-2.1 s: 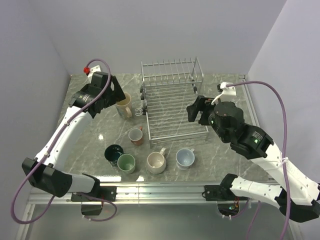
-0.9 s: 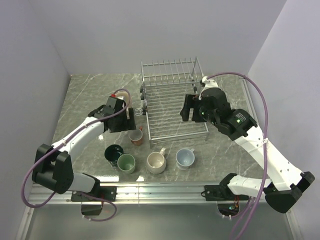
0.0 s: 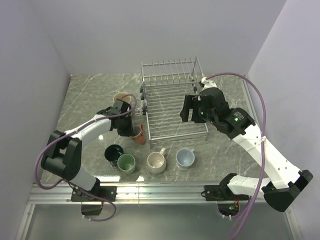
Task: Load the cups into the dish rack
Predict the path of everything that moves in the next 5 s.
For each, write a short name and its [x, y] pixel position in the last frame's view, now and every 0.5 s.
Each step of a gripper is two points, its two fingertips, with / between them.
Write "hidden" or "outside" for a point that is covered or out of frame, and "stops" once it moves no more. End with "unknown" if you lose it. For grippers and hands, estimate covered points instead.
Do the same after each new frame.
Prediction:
small orange mug: [138, 135] [143, 98] [142, 90] [143, 90] [145, 90] [145, 91] [153, 89] [174, 86] [189, 100] [188, 100] [187, 100]
robot's left gripper: [133, 135]/[134, 135] [140, 100]/[140, 100] [144, 91]/[144, 91] [146, 92]/[146, 91] [148, 92]/[148, 91] [149, 97]/[149, 91] [138, 102]/[142, 95] [122, 111]/[131, 104] [118, 118]/[128, 111] [115, 116]/[126, 109] [113, 121]/[124, 114]
robot's right gripper: [181, 114]/[197, 114] [172, 88]/[179, 93] [162, 83]/[161, 92] [152, 86]/[152, 93] [148, 90]/[149, 95] [147, 91]/[149, 96] [153, 90]/[155, 96] [172, 86]/[180, 89] [187, 100]/[198, 102] [185, 98]/[195, 99] [181, 95]/[196, 98]

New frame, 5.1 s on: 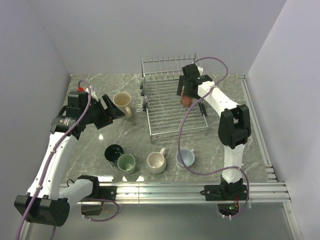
small orange mug: [186, 100] [186, 99] [186, 97] [186, 96] [186, 93] [185, 88] [184, 83] stops
robot's left gripper: [113, 121]/[124, 114] [115, 122]/[126, 115] [116, 121]/[126, 114] [113, 124]/[124, 117] [112, 128]/[123, 121] [111, 128]/[122, 120] [109, 132]/[120, 125] [107, 125]/[120, 116] [110, 112]/[122, 104] [113, 111]/[122, 105] [119, 106]/[119, 106]
robot's right gripper: [182, 95]/[197, 98] [184, 92]/[199, 95] [186, 103]/[186, 103] [187, 106]/[187, 106] [188, 99]/[188, 99] [187, 97]/[187, 97] [184, 90]/[184, 90] [185, 91]/[193, 97] [191, 98]/[201, 103] [189, 102]/[199, 106] [187, 103]/[197, 107]

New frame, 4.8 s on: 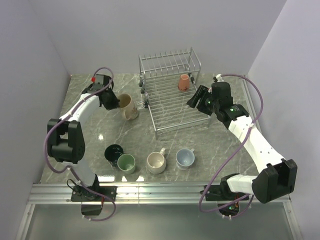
tall cream patterned mug: [127, 106] [126, 108] [134, 92] [136, 91] [137, 91] [140, 91] [141, 91] [151, 91] [167, 90] [181, 86] [178, 99]
robot's left gripper: [118, 106]/[118, 106] [117, 108]/[117, 108] [126, 95]/[126, 95] [129, 94]/[129, 94] [130, 93]/[130, 93] [134, 93]/[134, 93] [134, 94]/[134, 92] [136, 101]/[134, 91] [129, 117]/[130, 106] [123, 127]/[128, 116] [121, 130]/[127, 120]
robot's right gripper: [188, 102]/[198, 107] [173, 100]/[180, 105] [157, 98]/[161, 105] [154, 85]/[155, 96] [149, 83]/[151, 93] [146, 84]/[148, 94] [146, 84]/[148, 94] [146, 89]/[150, 98] [168, 83]/[174, 93] [182, 76]/[196, 82] [173, 94]/[187, 96]

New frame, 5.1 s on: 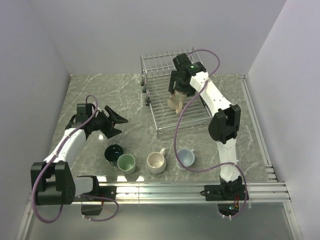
tall cream patterned mug: [177, 101] [175, 99] [173, 98] [173, 98] [173, 96] [174, 94] [172, 90] [171, 85] stops
robot's left gripper: [121, 131]/[127, 121] [122, 133]/[128, 124] [122, 133]/[128, 123] [121, 133]/[128, 123] [121, 133]/[127, 123] [120, 135]/[126, 125] [120, 138]/[127, 129] [120, 140]/[127, 131] [121, 141]/[129, 132] [119, 141]/[128, 132] [103, 135]/[114, 128]
robot's right gripper: [173, 93]/[187, 96] [170, 92]/[184, 94] [166, 89]/[182, 91] [167, 87]/[183, 90] [171, 100]/[186, 102] [168, 104]/[180, 105] [170, 100]/[173, 100] [171, 95]/[173, 95] [167, 94]/[177, 95] [165, 98]/[179, 100] [165, 91]/[181, 93]

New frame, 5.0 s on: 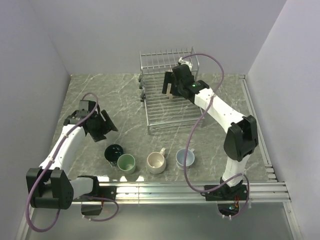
dark teal mug: [114, 155] [114, 155] [114, 155] [114, 155] [118, 140] [124, 124] [129, 112] [134, 102] [135, 101] [136, 100] [136, 99]
robot's left gripper: [106, 137]/[117, 130] [103, 133]/[115, 127] [116, 151]/[128, 144] [122, 152]/[127, 149] [124, 143]/[125, 143] [128, 112]/[128, 111] [134, 99]/[134, 98] [133, 100]/[133, 100] [135, 98]/[135, 98] stops
robot's right gripper: [165, 90]/[180, 92] [171, 101]/[188, 103] [177, 107]/[193, 109] [178, 108]/[195, 109] [178, 110]/[195, 111] [157, 101]/[168, 102] [148, 97]/[154, 104] [146, 85]/[146, 96] [143, 93]/[148, 103] [142, 93]/[145, 104] [141, 91]/[142, 103]

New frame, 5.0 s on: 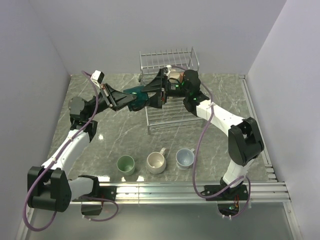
dark teal mug: [136, 98] [137, 100] [135, 100] [137, 101] [151, 98] [160, 89] [160, 101] [157, 99] [157, 101] [157, 103] [158, 105]
robot's left gripper: [136, 97]/[136, 96] [138, 99]/[138, 98] [139, 102]/[139, 100] [134, 108]/[138, 105] [120, 107]/[128, 103] [113, 110]/[123, 106] [111, 113]/[121, 108] stops
robot's right gripper: [141, 91]/[142, 103] [139, 93]/[141, 105] [137, 92]/[138, 105] [138, 93]/[140, 106] [153, 90]/[158, 102] [153, 84]/[168, 88] [155, 97]/[170, 98] [151, 96]/[166, 97] [150, 97]/[166, 97] [151, 101]/[166, 101] [150, 102]/[166, 102]

